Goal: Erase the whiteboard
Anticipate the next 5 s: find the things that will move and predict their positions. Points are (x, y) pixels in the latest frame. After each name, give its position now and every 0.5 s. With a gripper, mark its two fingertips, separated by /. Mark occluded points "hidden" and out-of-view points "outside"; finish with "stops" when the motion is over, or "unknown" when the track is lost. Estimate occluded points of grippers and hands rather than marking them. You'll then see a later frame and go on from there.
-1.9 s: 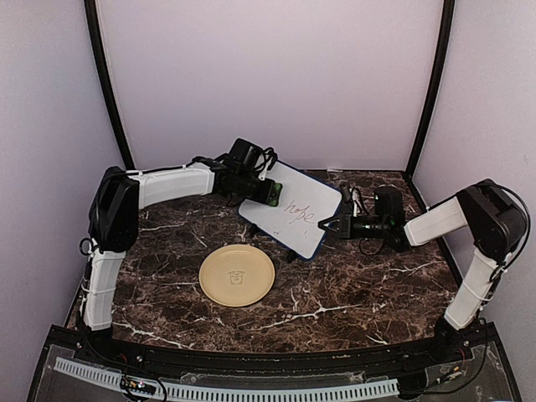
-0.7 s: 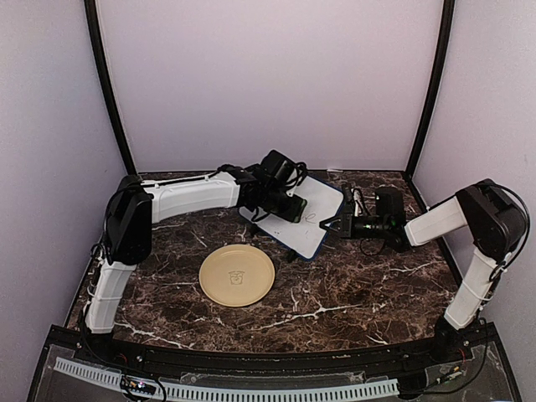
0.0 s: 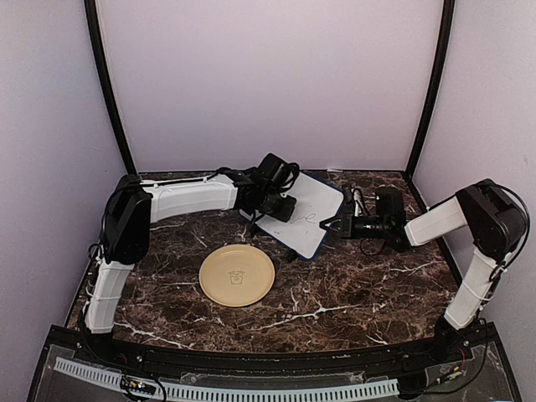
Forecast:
green eraser: (287, 209) (307, 220) (278, 214) (313, 217) (306, 209) (301, 205) (313, 219) (298, 212) (289, 211) (301, 226) (285, 224)
robot's left gripper: (284, 209)/(292, 212) (301, 219)/(308, 223) (270, 214)/(278, 216) (305, 214)/(312, 218) (309, 215)/(316, 219) (290, 202)/(298, 205) (312, 221)/(319, 225) (300, 215)/(308, 218) (285, 210)/(292, 212) (307, 237)/(315, 240) (278, 222)/(286, 224)

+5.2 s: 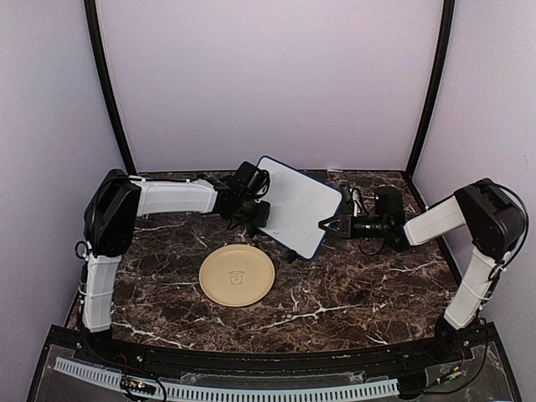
green eraser: (262, 214) (250, 193) (264, 184) (301, 201) (308, 206) (278, 190) (258, 179) (271, 179) (299, 215) (280, 219) (262, 210)
robot's left gripper: (256, 214)/(264, 216) (245, 193)/(253, 195) (260, 184)/(267, 185) (298, 201)/(305, 205) (308, 209)/(315, 214) (261, 184)/(268, 186) (251, 183)/(258, 185) (263, 174)/(269, 176) (296, 215)/(302, 220) (269, 220)/(275, 224) (257, 208)/(264, 212)

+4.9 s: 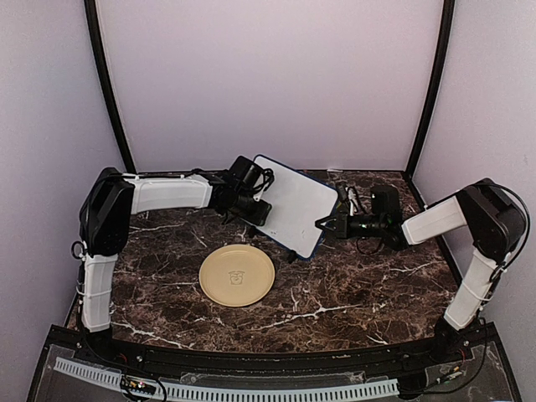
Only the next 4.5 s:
green eraser: (263, 213) (256, 202) (242, 199) (207, 202) (190, 237) (190, 253) stops
robot's left gripper: (257, 211)/(264, 215) (252, 197)/(259, 200) (238, 198)/(246, 201) (201, 199)/(209, 201) (187, 238)/(195, 239) (188, 252)/(196, 253) (178, 245)/(206, 249) (161, 199)/(190, 197) (143, 242)/(172, 237) unknown
robot's right gripper: (317, 227)/(317, 227) (317, 257)/(323, 256) (321, 247)/(332, 246) (333, 237)/(348, 237) (337, 242)/(354, 241) (338, 243)/(354, 243) (336, 245)/(354, 244) (352, 210)/(370, 213) (374, 227)/(391, 234) unknown

